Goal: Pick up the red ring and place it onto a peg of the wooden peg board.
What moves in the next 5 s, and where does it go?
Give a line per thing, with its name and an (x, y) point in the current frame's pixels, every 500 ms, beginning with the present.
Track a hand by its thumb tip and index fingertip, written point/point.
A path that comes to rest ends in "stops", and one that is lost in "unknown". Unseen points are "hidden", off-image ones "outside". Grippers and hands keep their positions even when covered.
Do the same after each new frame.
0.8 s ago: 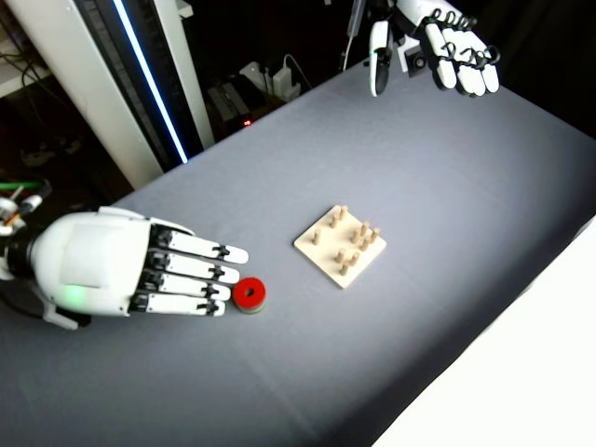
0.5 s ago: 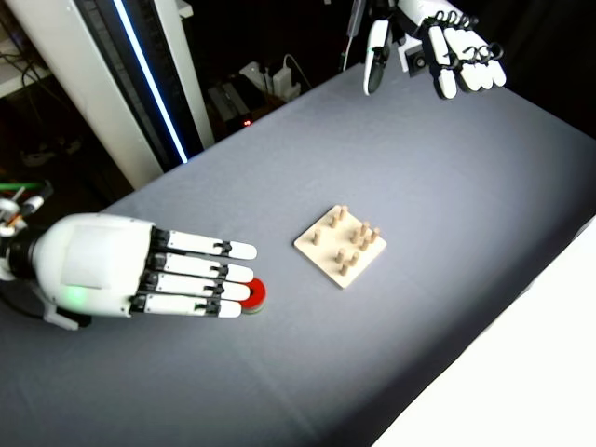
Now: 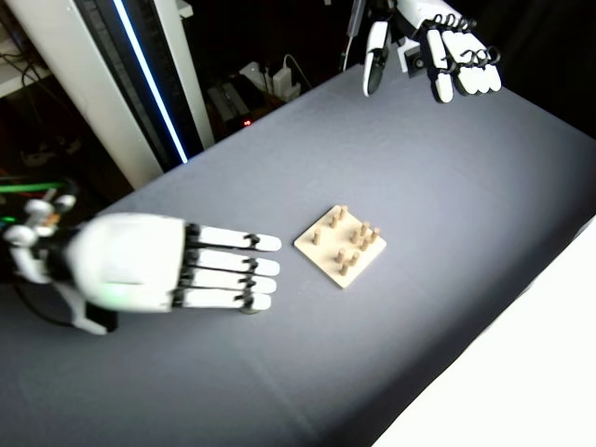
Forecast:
left robot hand: (222, 256)/(279, 244) (229, 277)/(286, 274) (233, 291)/(284, 295) (234, 293)/(270, 299) (235, 293)/(260, 296) (261, 258)/(289, 260) (299, 222)/(327, 221) (309, 217)/(336, 214) (308, 222)/(335, 218) (307, 228)/(333, 223) (306, 231)/(331, 225)
right robot hand: (367, 94)/(446, 101) (365, 93)/(444, 102) (364, 95)/(443, 103) (365, 96)/(443, 103) (364, 97)/(443, 102) (368, 95)/(452, 98) (374, 94)/(462, 87) (379, 91)/(473, 73) stops

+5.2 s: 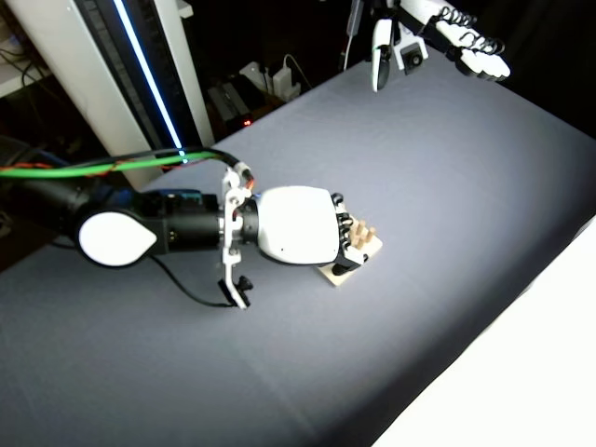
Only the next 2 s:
wooden peg board: (336, 244) (329, 241) (336, 234) (345, 228) (345, 228)
left robot hand: (305, 231)/(331, 225) (301, 232)/(326, 226) (305, 225)/(332, 220) (295, 217)/(340, 213) (275, 219)/(327, 222)

